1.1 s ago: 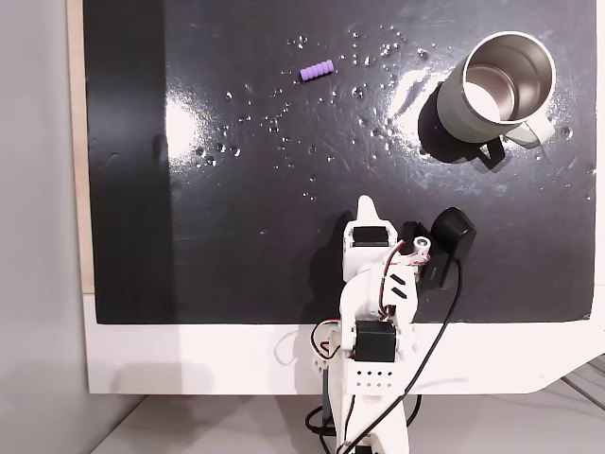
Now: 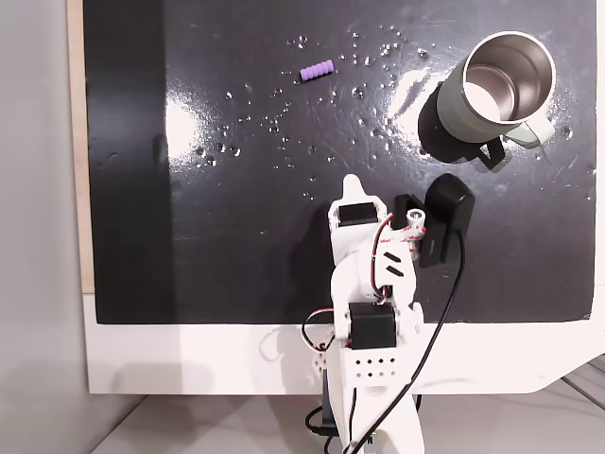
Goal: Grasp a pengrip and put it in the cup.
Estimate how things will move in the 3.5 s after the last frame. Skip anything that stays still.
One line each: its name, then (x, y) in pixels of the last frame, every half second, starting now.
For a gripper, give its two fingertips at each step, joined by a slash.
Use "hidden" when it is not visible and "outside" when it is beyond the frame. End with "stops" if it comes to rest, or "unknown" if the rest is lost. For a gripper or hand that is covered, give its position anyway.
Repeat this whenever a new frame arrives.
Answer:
purple pen grip: (317, 70) hidden hidden hidden hidden hidden hidden (431, 48)
gripper: (351, 181)/(351, 181) (328, 102)/(328, 102) (314, 92)/(314, 73) (318, 90)/(319, 63) (317, 89)/(319, 63) (319, 88)/(319, 86) (314, 55)/(314, 53) (433, 58)/(433, 57)

